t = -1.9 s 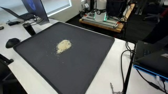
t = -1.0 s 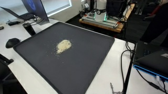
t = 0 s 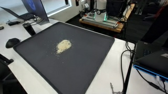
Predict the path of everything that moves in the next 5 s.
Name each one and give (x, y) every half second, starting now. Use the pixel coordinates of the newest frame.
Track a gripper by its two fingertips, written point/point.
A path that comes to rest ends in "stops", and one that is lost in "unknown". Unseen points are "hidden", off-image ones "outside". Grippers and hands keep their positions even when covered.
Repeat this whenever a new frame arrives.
gripper: (67, 4)/(76, 6) (65, 15)/(72, 19) (65, 17)/(73, 22) (63, 24)/(70, 29) (64, 36)/(70, 41) (65, 39)/(70, 44) (61, 41)/(67, 46) (60, 43)/(65, 48) (60, 44)/(65, 49) (61, 46)/(63, 48) (61, 47)/(62, 47)

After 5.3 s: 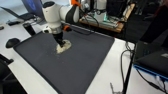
gripper: (61, 47)/(62, 47) (62, 47)/(62, 47) (62, 47)/(62, 47) (59, 44)/(62, 46) (58, 37)/(64, 42) (60, 34)/(66, 41) (61, 35)/(65, 43) (63, 38)/(66, 47) (61, 39)/(64, 47) (54, 38)/(57, 45) (51, 39)/(54, 45)

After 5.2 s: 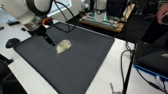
gripper: (50, 40)/(54, 45) (50, 44)/(54, 47) (50, 46)/(54, 48) (53, 41)/(56, 42) (58, 37)/(61, 38) (63, 33)/(67, 34) (68, 31)/(72, 33) (68, 29)/(73, 31) (62, 27)/(68, 30) (65, 23)/(73, 29) (64, 27)/(73, 34)

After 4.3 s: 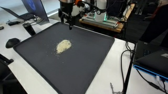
gripper: (62, 24)/(70, 30) (66, 24)/(75, 31) (62, 32)/(70, 39) (57, 36)/(65, 44) (51, 39)/(59, 46) (51, 42)/(59, 47) (54, 45)/(61, 50) (54, 48)/(60, 54) (54, 43)/(60, 49) (58, 39)/(63, 44) (65, 36)/(70, 40)

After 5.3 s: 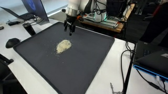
gripper: (66, 32)/(70, 36) (65, 32)/(70, 36) (63, 33)/(69, 36) (64, 36)/(70, 39) (62, 35)/(68, 39) (59, 33)/(67, 36) (60, 33)/(68, 36) (57, 35)/(65, 38) (59, 40)/(67, 43) (61, 44)/(68, 46) (62, 45)/(69, 47)

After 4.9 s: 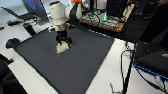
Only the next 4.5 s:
gripper: (62, 45)/(69, 47) (62, 45)/(69, 47) (63, 46)/(65, 47) (65, 47)/(65, 47) (65, 47)/(66, 47) (65, 47)/(66, 47) (59, 43)/(64, 44) (58, 37)/(66, 39) (56, 32)/(64, 37) (57, 34)/(65, 40)

